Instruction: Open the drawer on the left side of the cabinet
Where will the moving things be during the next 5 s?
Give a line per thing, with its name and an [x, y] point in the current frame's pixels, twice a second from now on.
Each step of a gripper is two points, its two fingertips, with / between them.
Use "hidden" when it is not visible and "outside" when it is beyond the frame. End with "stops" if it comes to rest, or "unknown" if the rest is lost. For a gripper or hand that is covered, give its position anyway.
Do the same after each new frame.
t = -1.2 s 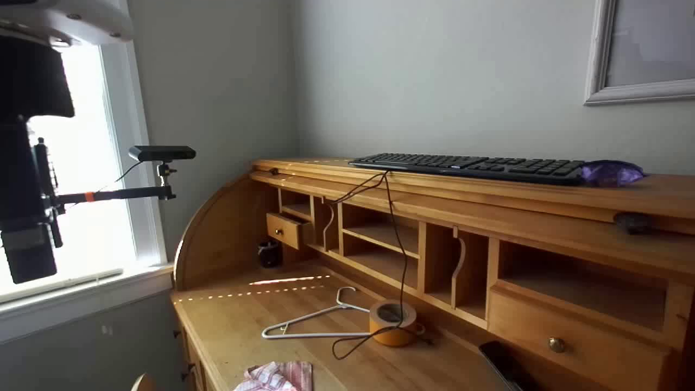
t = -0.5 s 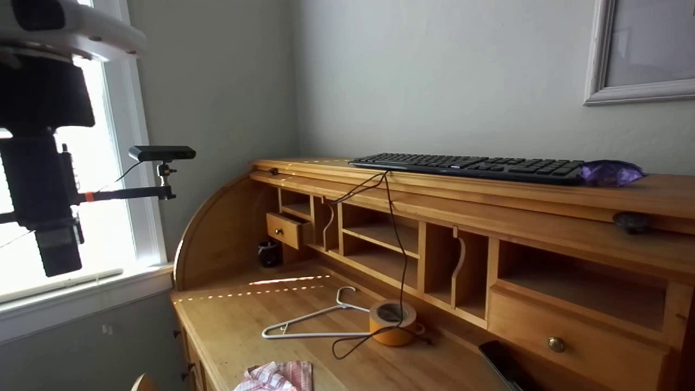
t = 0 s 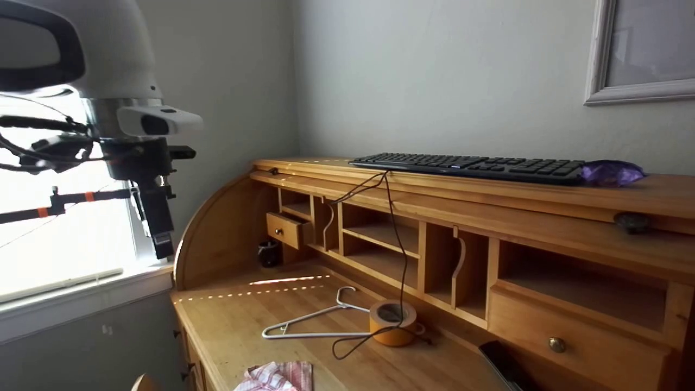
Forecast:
gripper: [166, 257]/[155, 237] [223, 261]/[206, 245] [261, 252]/[239, 242] [268, 248]/[247, 239] [271, 245]/[250, 236] [286, 237]/[267, 228] [286, 234]/[269, 225] [287, 233]/[272, 224] [283, 234]/[276, 230] stops

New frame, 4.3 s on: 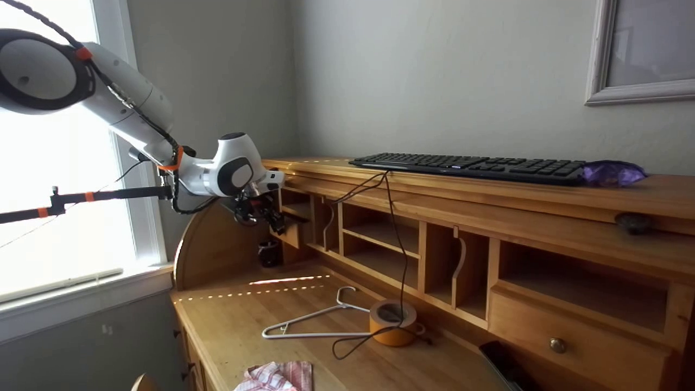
gripper: [282, 233]/[279, 231] [281, 234]/[277, 231] [277, 235]/[273, 233] [274, 236]/[270, 234] [273, 237]/[268, 235] [271, 237]/[267, 236] [271, 238]/[266, 236] [267, 237]/[254, 231] [261, 232]/[246, 224] [282, 203]/[265, 195] [283, 173]/[258, 164]

